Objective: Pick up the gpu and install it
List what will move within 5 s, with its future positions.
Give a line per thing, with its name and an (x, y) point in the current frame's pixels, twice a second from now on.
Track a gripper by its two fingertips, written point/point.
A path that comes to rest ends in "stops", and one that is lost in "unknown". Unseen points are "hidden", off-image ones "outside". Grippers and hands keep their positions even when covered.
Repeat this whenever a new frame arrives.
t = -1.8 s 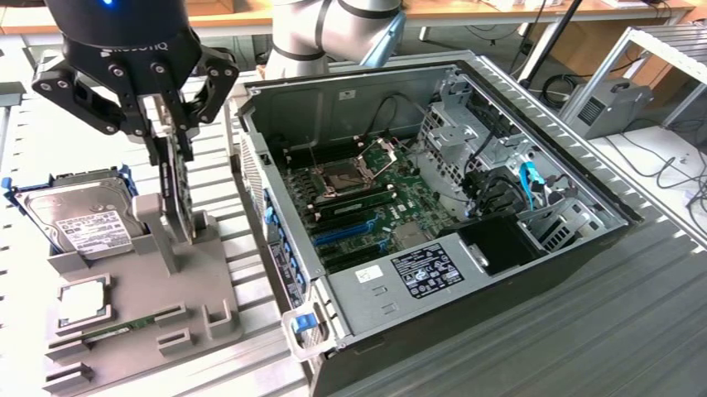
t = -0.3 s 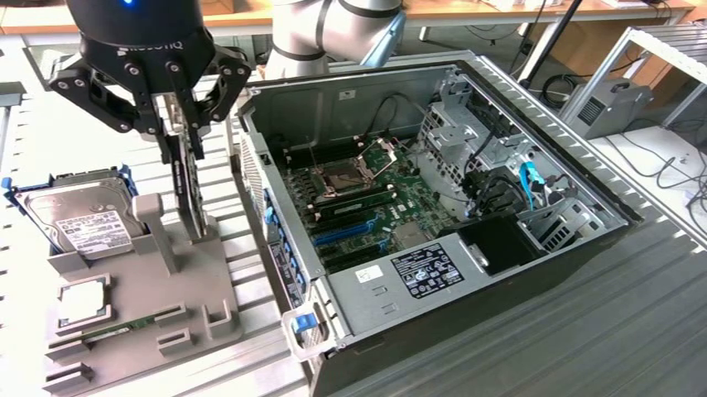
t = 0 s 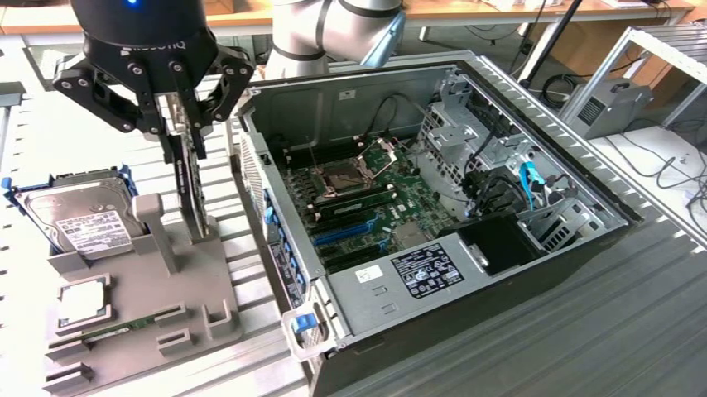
graphics card: (188, 174) (190, 174) (193, 173) (197, 172) (202, 171) (207, 170) (211, 169) (215, 168) (219, 167) (224, 166) (229, 165)
gripper: (198, 153)/(176, 156) (201, 153)/(178, 156) (204, 152)/(181, 156) (207, 152)/(185, 155) (212, 151)/(190, 154) (217, 150)/(195, 153) (221, 149)/(199, 152) (225, 148)/(203, 152) (229, 148)/(207, 151) (233, 147)/(212, 150) (238, 146)/(217, 149)

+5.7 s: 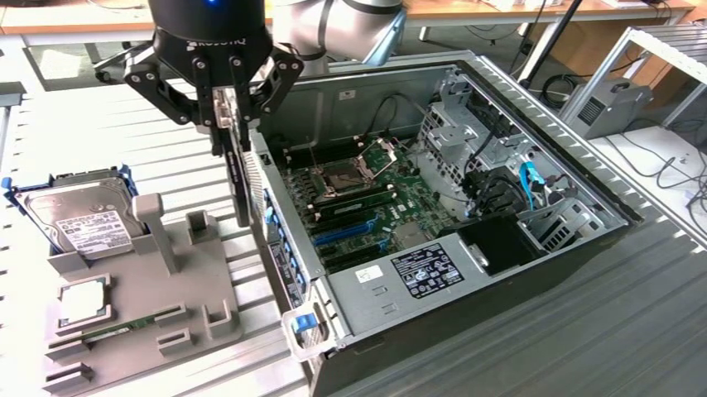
graphics card: (235, 163) (239, 163) (245, 163) (253, 162) (258, 161) (264, 161) (271, 160) (278, 159) (284, 159) (290, 159) (296, 158)
gripper: (243, 145)/(222, 148) (247, 145)/(226, 148) (251, 144)/(230, 147) (261, 143)/(241, 146) (266, 143)/(246, 146) (271, 142)/(251, 145) (279, 142)/(259, 144) (284, 141)/(264, 144) (290, 140)/(271, 143) (295, 139)/(276, 142) (300, 139)/(282, 141)

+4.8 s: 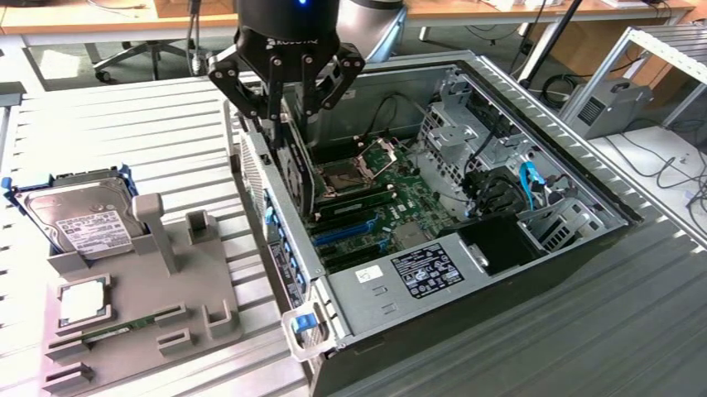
graphics card: (294, 159) (299, 158) (305, 157) (310, 157) (316, 158) (320, 158) (327, 156) (334, 156) (341, 156) (344, 157) (348, 159)
gripper: (298, 139)/(279, 142) (304, 138)/(285, 141) (309, 137)/(291, 140) (314, 137)/(296, 140) (319, 137)/(301, 140) (323, 137)/(305, 140) (329, 137)/(311, 140) (337, 137)/(319, 140) (343, 137)/(326, 140) (348, 138)/(331, 141) (351, 140)/(335, 143)

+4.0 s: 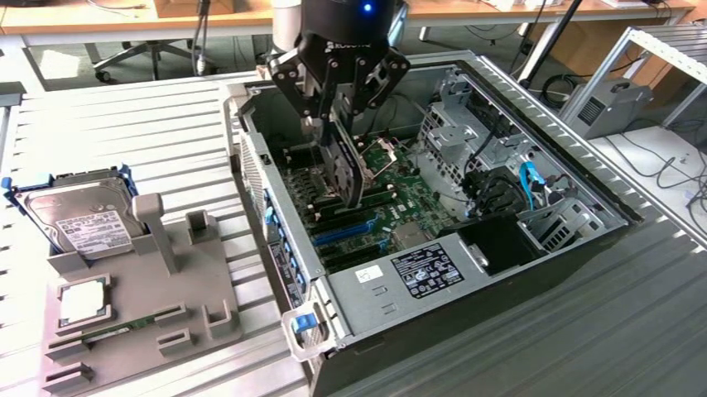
graphics card: (341, 156) (344, 157) (348, 159) (351, 161) (353, 162) (354, 163) (356, 164) (358, 166) (360, 168) (363, 170) (368, 171)
gripper: (343, 137)/(326, 140) (348, 138)/(331, 141) (351, 140)/(335, 143) (352, 142)/(336, 145) (354, 144)/(337, 147) (355, 146)/(339, 149) (356, 147)/(340, 150) (359, 150)/(343, 152) (361, 151)/(346, 154) (364, 152)/(348, 155) (366, 154)/(351, 157)

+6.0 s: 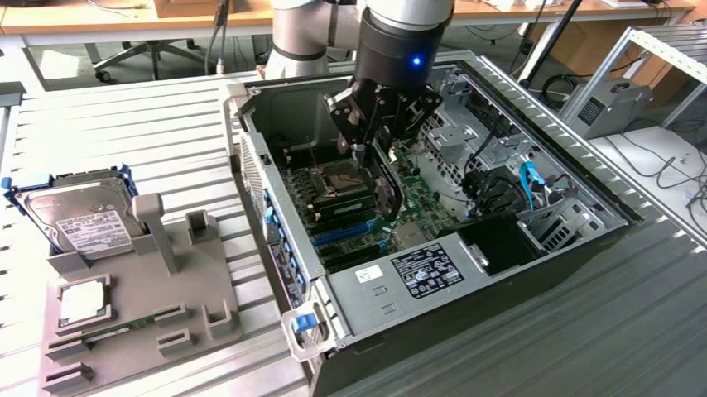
graphics card: (378, 173) (401, 173) (412, 172) stops
gripper: (382, 159)/(367, 161) (412, 162)/(399, 164) stops

